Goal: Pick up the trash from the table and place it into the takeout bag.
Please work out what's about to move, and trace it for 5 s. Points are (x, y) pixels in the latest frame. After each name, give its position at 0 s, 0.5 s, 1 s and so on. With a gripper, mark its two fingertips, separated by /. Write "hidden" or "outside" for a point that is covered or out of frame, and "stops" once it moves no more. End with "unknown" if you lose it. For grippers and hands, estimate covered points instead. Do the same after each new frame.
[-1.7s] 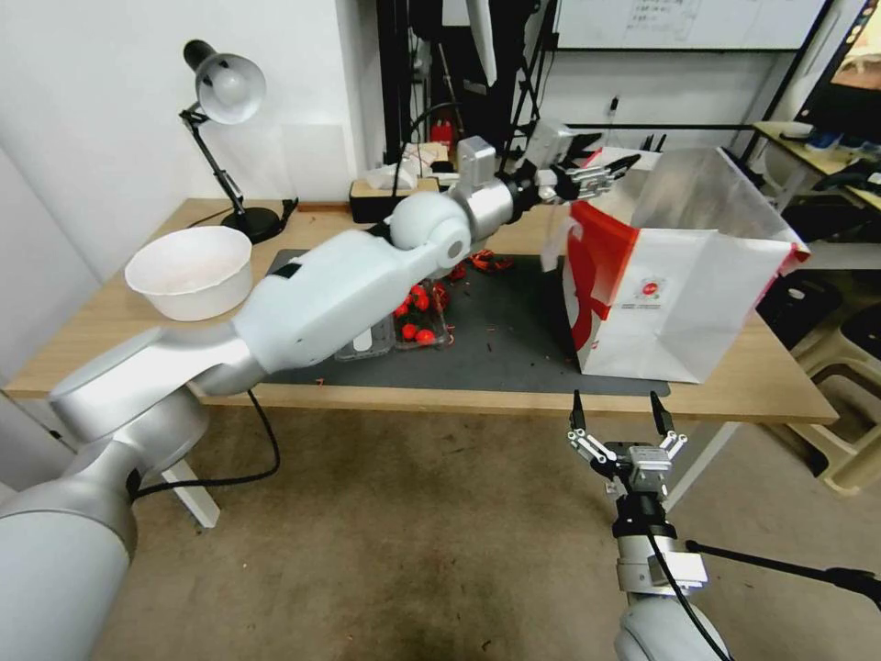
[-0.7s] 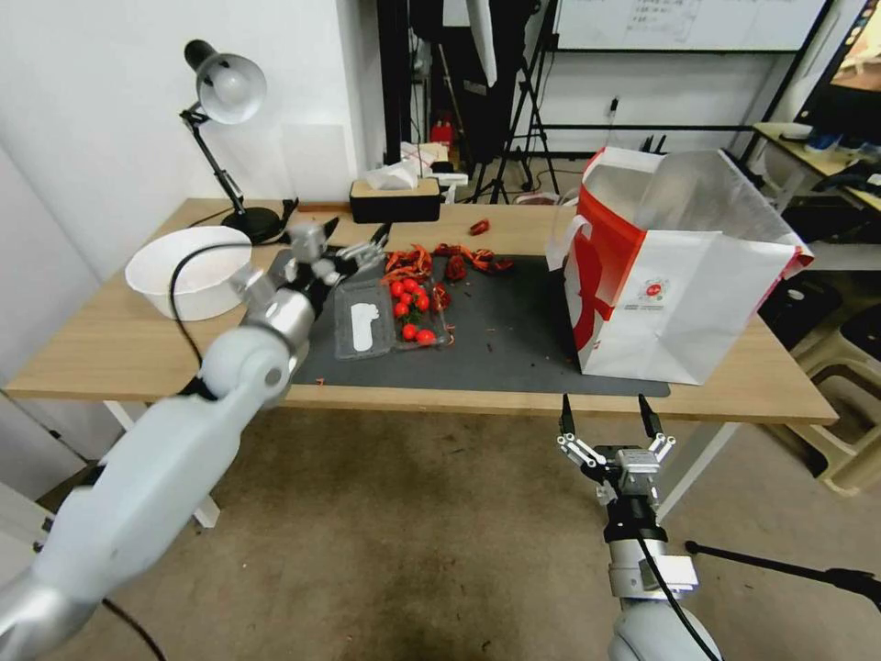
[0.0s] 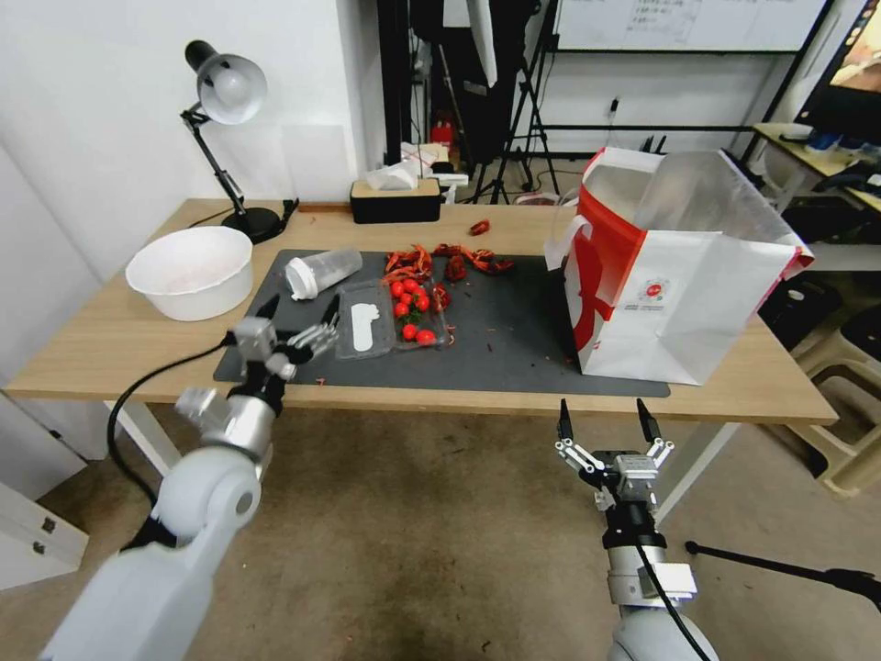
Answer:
robot's left gripper: (293, 281)/(349, 283) (236, 338)/(301, 339) (231, 378)/(298, 379) (233, 377)/(300, 378) (268, 333)/(325, 343) (272, 286)/(318, 300) (280, 274)/(320, 289) (283, 269)/(322, 284) (278, 266)/(316, 283) (275, 259)/(312, 276) (290, 257)/(326, 274)

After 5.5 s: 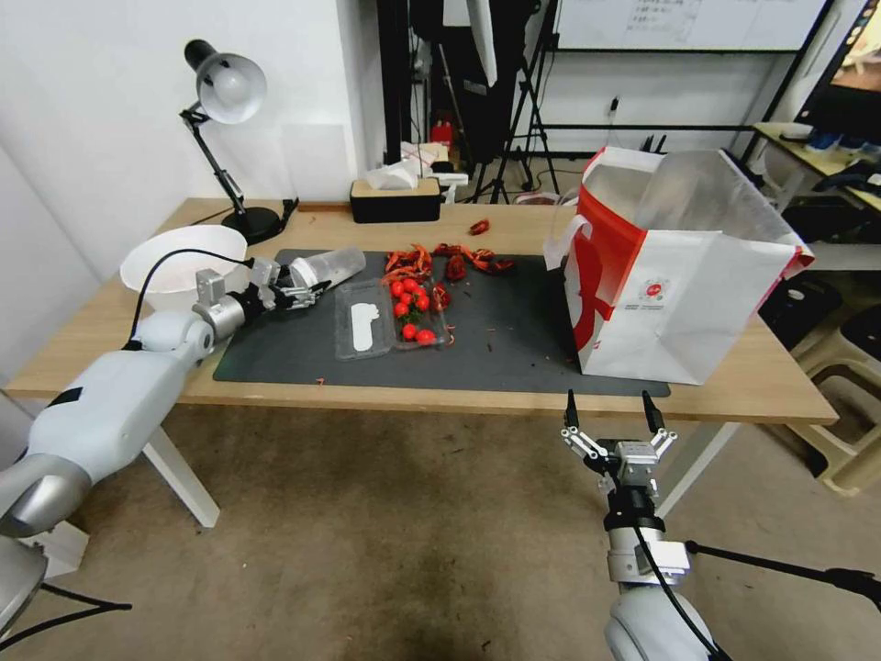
clear plastic cup with white lid: (328, 270) (403, 218) (479, 167) (596, 134) (683, 121) hidden hidden hidden hidden hidden hidden
robot's left gripper: (300, 267)/(330, 283) (321, 243)/(347, 260) (419, 165)/(445, 190) (577, 80)/(606, 113) (646, 138)/(671, 173) (625, 140)/(659, 189) (611, 104)/(652, 149) (498, 131)/(541, 160) (366, 169)/(412, 188) (291, 228)/(344, 242) (259, 287)/(319, 301)
robot's right gripper: (641, 393)/(570, 393) (642, 393)/(570, 393) (644, 393)/(571, 393) (653, 390)/(579, 388) (660, 393)/(586, 390) (659, 394)/(585, 390) (659, 393)/(585, 390) (656, 393)/(582, 391) (648, 393)/(574, 392) (638, 391)/(565, 392) (637, 394)/(564, 394)

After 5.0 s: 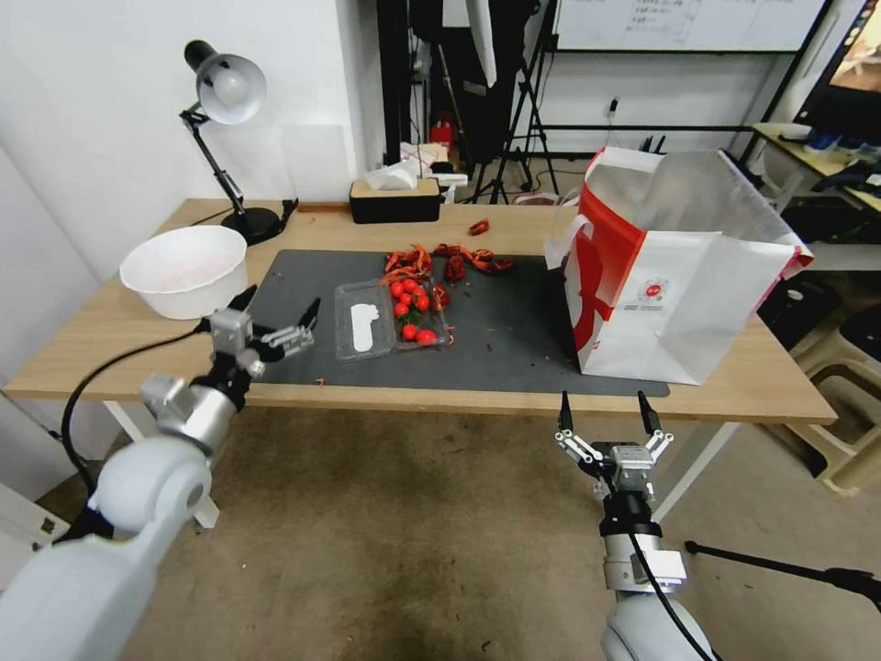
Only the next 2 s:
robot's left gripper: (259, 287)/(319, 301) (242, 348)/(307, 356) (247, 379)/(311, 385) (249, 390)/(312, 395) (251, 391)/(313, 396)

